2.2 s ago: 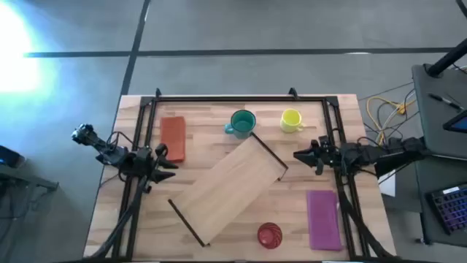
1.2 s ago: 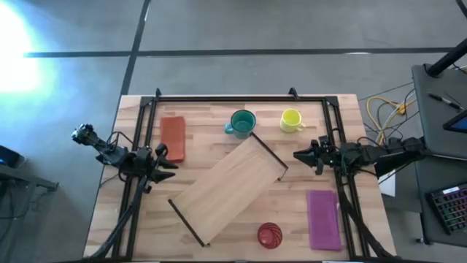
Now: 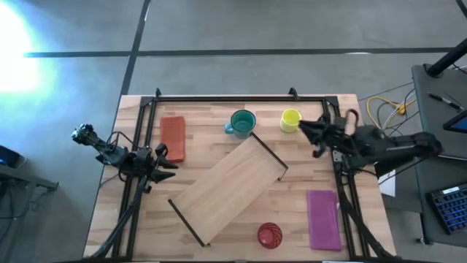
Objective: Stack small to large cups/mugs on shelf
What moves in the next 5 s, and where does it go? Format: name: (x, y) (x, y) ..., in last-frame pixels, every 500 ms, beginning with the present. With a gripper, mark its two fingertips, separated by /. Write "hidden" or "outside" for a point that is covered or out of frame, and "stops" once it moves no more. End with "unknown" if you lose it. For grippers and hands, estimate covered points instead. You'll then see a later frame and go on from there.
yellow mug: (292, 121) (292, 121) (292, 121) (292, 121) (292, 121) (293, 121) (294, 121) (281, 133) (259, 152) (254, 160) (254, 164)
robot's left gripper: (177, 169)/(175, 174) (177, 169)/(175, 174) (177, 166)/(174, 171) (175, 146)/(174, 149) stops
robot's right gripper: (296, 125)/(296, 122) (274, 119)/(275, 116) (297, 111)/(298, 111) (305, 102)/(306, 102) (299, 115)/(306, 113) (295, 116)/(301, 115) (301, 115)/(301, 115) (288, 117)/(289, 117) (270, 149)/(270, 149) (266, 161)/(266, 161) (264, 162)/(264, 162)

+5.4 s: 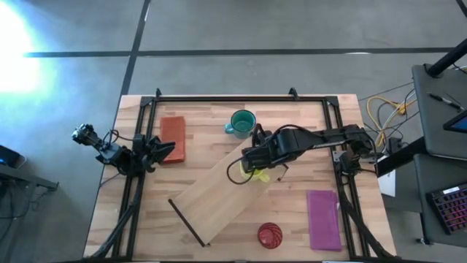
teal mug: (242, 124) (242, 124) (242, 124) (242, 124) (242, 124) (242, 124) (243, 124) (235, 119) (226, 134) (221, 163) (223, 176)
robot's right gripper: (259, 161)/(263, 160) (263, 158)/(271, 156) (269, 154)/(277, 152) (266, 117)/(273, 117) (251, 121)/(257, 121) (250, 126)/(255, 126) (253, 121)/(253, 121) (244, 107)/(244, 107) (225, 115)/(225, 114) (222, 149)/(222, 148) (222, 162)/(222, 162)

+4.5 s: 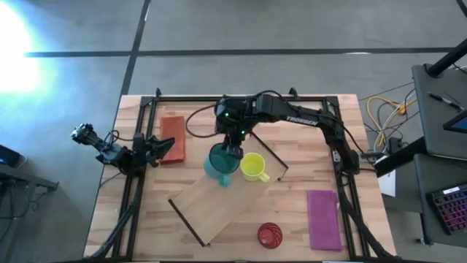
teal mug: (221, 163) (223, 176) (224, 186) (225, 191) (226, 192) (227, 192) (231, 189) (231, 184) stops
robot's left gripper: (174, 139)/(174, 141) (173, 141)/(173, 143) (189, 171)/(189, 171) (204, 187)/(204, 187) (211, 197)/(211, 197) (213, 195)/(213, 195) (218, 195)/(218, 195) (215, 192)/(215, 192) (217, 189)/(217, 189) stops
robot's right gripper: (222, 149)/(222, 148) (222, 162)/(222, 162) (224, 171)/(224, 171) (224, 173)/(224, 173) (220, 178)/(220, 175) (221, 175)/(221, 171) (232, 171)/(232, 166) (233, 166)/(234, 163) (246, 156)/(247, 153) (254, 158)/(254, 156) (256, 158)/(257, 157)

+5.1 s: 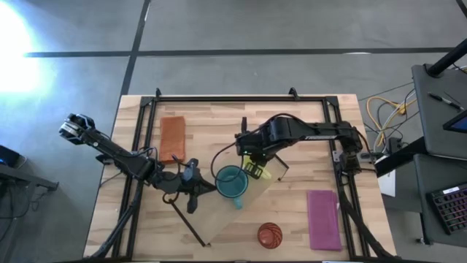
red translucent cup: (270, 235) (270, 235) (270, 235) (270, 235) (268, 234) (265, 232) (258, 226) (235, 220) (212, 213) (206, 211) (203, 208)
robot's left gripper: (217, 188)/(217, 188) (217, 191)/(217, 191) (216, 194)/(216, 194) (211, 204)/(211, 204) (211, 206)/(211, 206) (211, 205)/(211, 205) (208, 195)/(208, 195) (199, 187)/(199, 187) (183, 184)/(183, 184) (187, 199)/(187, 199) (187, 215)/(187, 215)
robot's right gripper: (256, 159)/(257, 157) (266, 173)/(266, 171) (288, 218)/(293, 211) (276, 230)/(282, 223) (275, 229)/(280, 224) (275, 232)/(275, 232) (260, 215)/(260, 215) (234, 202)/(234, 202) (215, 199)/(215, 199) (210, 199)/(210, 198) (208, 197)/(208, 197)

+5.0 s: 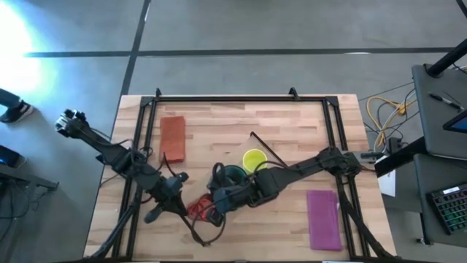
robot's left gripper: (187, 215)/(187, 215) (193, 218)/(193, 218) (194, 216)/(194, 216) (195, 214)/(195, 214) (196, 213)/(196, 213) (196, 213)/(196, 213) (195, 213)/(195, 213) (195, 213)/(195, 213) (194, 212)/(194, 212) (191, 208)/(191, 208) (181, 201)/(181, 201)
robot's right gripper: (208, 197)/(208, 197) (207, 198)/(207, 198) (206, 204)/(208, 200) (206, 204)/(209, 199) (206, 205)/(208, 200) (199, 197)/(202, 192) (211, 192)/(213, 187) (228, 209)/(228, 209) (220, 208)/(220, 208) (218, 209)/(218, 209) (223, 200)/(223, 200)

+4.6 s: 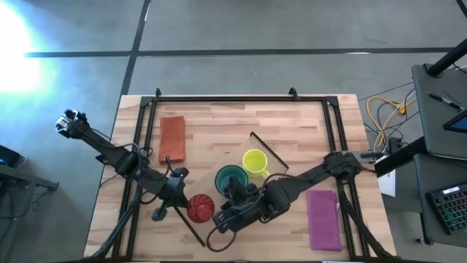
robot's left gripper: (191, 207)/(191, 207) (175, 197)/(175, 197) (159, 188)/(159, 188) (131, 221)/(131, 221) (144, 195)/(144, 195) (132, 193)/(132, 193) (145, 176)/(145, 176) (166, 165)/(166, 165) (176, 162)/(176, 162) stops
robot's right gripper: (221, 207)/(221, 207) (223, 198)/(223, 198) (233, 198)/(233, 198) (221, 234)/(221, 233) (268, 184)/(268, 184) (286, 168)/(286, 168) (297, 156)/(297, 156) (292, 135)/(292, 135) (294, 137)/(294, 137) (291, 135)/(291, 135) (303, 136)/(303, 136)

